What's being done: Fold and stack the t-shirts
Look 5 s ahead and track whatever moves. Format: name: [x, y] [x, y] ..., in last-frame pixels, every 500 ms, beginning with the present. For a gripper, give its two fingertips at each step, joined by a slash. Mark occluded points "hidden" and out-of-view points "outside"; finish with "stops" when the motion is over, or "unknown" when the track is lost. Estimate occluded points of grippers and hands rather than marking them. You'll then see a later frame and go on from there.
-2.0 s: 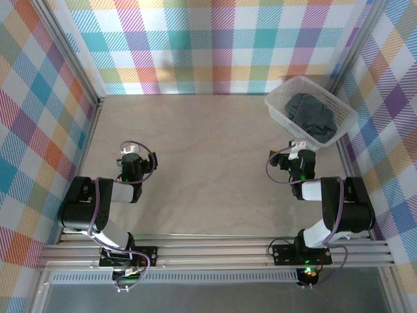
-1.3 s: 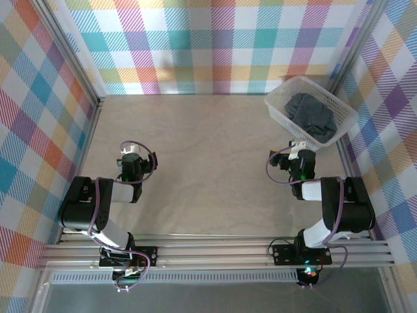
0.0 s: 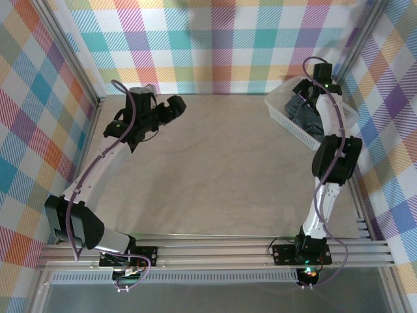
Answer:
dark grey t-shirt: [311, 117] [310, 117] [305, 103] [270, 124] [236, 145] [208, 162] [207, 162] [199, 168] [192, 172] stops
robot's left gripper: [163, 116]/[181, 104] [168, 117]/[184, 107] [170, 120]/[186, 110] [159, 124]/[177, 113] [134, 134]/[153, 122] [170, 159]/[184, 154] [189, 167]/[202, 168] [184, 172]/[184, 172] [175, 180]/[176, 180] stops
robot's right gripper: [301, 91]/[316, 106] [302, 116]/[304, 118] [306, 73]/[307, 74] [261, 34]/[261, 34] [214, 98]/[215, 98] [252, 153]/[263, 159] [240, 153]/[250, 159] [226, 145]/[235, 150] [193, 159]/[205, 157] [204, 155]/[206, 154] [217, 143]/[221, 143]

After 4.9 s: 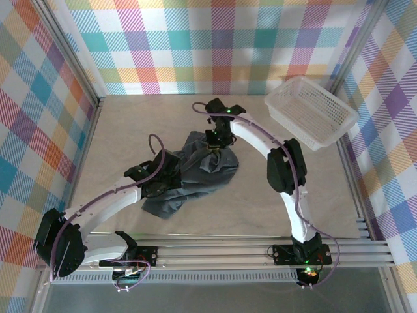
dark grey t-shirt: [193, 171] [190, 168] [188, 164] [189, 166] [192, 168] [193, 165] [199, 153] [206, 155] [212, 157] [214, 157] [210, 155]
robot's left gripper: [174, 180]/[175, 180] [173, 182]/[174, 182] [186, 145]/[187, 144] [185, 163]/[185, 163] [178, 190]/[178, 190] [179, 186]/[179, 186] [198, 138]/[198, 138] [244, 105]/[245, 105] [188, 82]/[188, 81] [138, 157]/[148, 148] [177, 160]/[183, 156]
robot's right gripper: [213, 147]/[215, 147] [240, 159]/[245, 160] [234, 163]/[241, 167] [232, 149]/[239, 156] [204, 148]/[213, 152] [212, 148]/[213, 148] [253, 88]/[253, 88] [316, 38]/[316, 39] [270, 17]/[270, 18] [207, 110]/[214, 115] [242, 168]/[245, 170]

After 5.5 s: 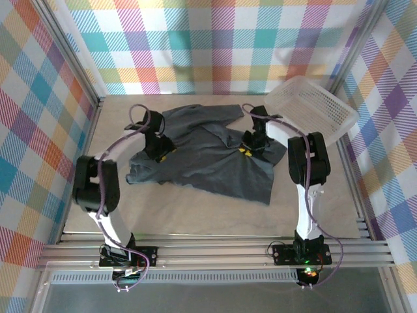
robot's left gripper: [164, 157]/[172, 151] [128, 185]/[135, 179] [132, 190]/[139, 184] [139, 182]/[140, 181] [136, 174]/[136, 174] [129, 169]/[129, 169] [134, 184]/[134, 184] [135, 184]/[136, 184] [139, 174]/[139, 173] [140, 171]/[140, 171] [135, 165]/[142, 161]
robot's right gripper: [243, 150]/[246, 153] [247, 145]/[255, 150] [265, 189]/[272, 194] [270, 194]/[276, 199] [275, 179]/[275, 179] [279, 177]/[279, 178] [275, 199]/[282, 206] [263, 186]/[267, 189] [265, 161]/[269, 164] [269, 161]/[277, 165] [270, 171]/[278, 175]

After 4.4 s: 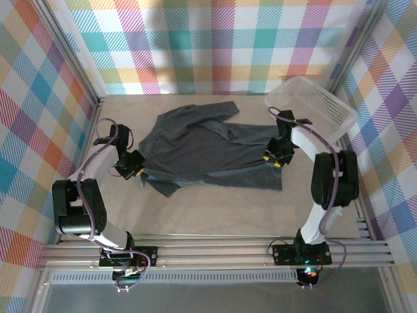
dark grey t-shirt: [207, 150] [207, 151] [207, 151] [207, 151] [208, 151] [208, 151] [204, 149] [186, 140] [168, 130] [177, 151] [179, 60]
robot's left gripper: [141, 171]/[141, 171] [139, 164]/[141, 162] [129, 172]/[139, 166] [138, 172]/[140, 170] [140, 164]/[140, 164] [141, 164]/[141, 163] [141, 158]/[141, 158] [107, 97]/[107, 97] [49, 54]/[49, 54] [100, 50]/[100, 50] outside
robot's right gripper: [268, 159]/[275, 163] [270, 171]/[278, 175] [269, 171]/[277, 176] [269, 181]/[276, 186] [272, 196]/[279, 203] [268, 197]/[273, 204] [268, 172]/[268, 173] [262, 110]/[263, 110] [277, 88]/[277, 88] [240, 72]/[240, 72] [279, 16]/[279, 16]

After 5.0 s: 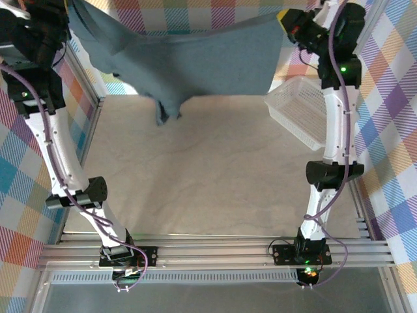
dark grey t-shirt: [179, 60] [187, 116] [191, 140] [191, 140] [195, 147] [199, 153] [201, 158] [198, 157] [194, 156] [194, 151] [194, 149]
robot's left gripper: outside [103, 123]/[103, 122] [136, 177]/[136, 166] [139, 148]/[140, 142] [157, 171]/[159, 166] [149, 142]/[153, 135] [143, 138]/[145, 133] [140, 138]/[145, 129] [147, 138]/[152, 132] [145, 131]/[153, 122] [143, 205]/[150, 198]
robot's right gripper: [278, 16]/[278, 16] [269, 113]/[270, 113] [256, 153]/[264, 160] [244, 154]/[251, 159] [259, 172]/[267, 177] [257, 158]/[267, 163] [246, 147]/[256, 152] [244, 151]/[253, 155] [244, 148]/[253, 151] [245, 136]/[254, 140] [254, 147]/[262, 153]

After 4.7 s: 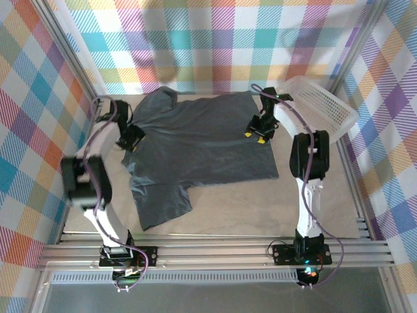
dark grey t-shirt: [194, 149] [194, 148] [194, 148] [194, 148] [195, 148] [195, 147] [197, 151] [200, 150] [201, 141] stops
robot's left gripper: [136, 147]/[143, 139] [142, 224]/[150, 216] [143, 228]/[151, 220] [149, 216]/[150, 216] [150, 219]/[150, 219] [159, 214]/[159, 214] [156, 219]/[156, 219] [154, 189]/[155, 188] [151, 142]/[151, 141] [145, 131]/[145, 130] [144, 128]/[144, 127]
robot's right gripper: [248, 136]/[257, 141] [253, 161]/[262, 167] [260, 167]/[268, 174] [268, 169]/[275, 175] [274, 173]/[280, 179] [276, 172]/[276, 172] [281, 185]/[281, 185] [281, 187]/[281, 187] [277, 159]/[277, 159] [274, 149]/[274, 149] [272, 140]/[273, 140]

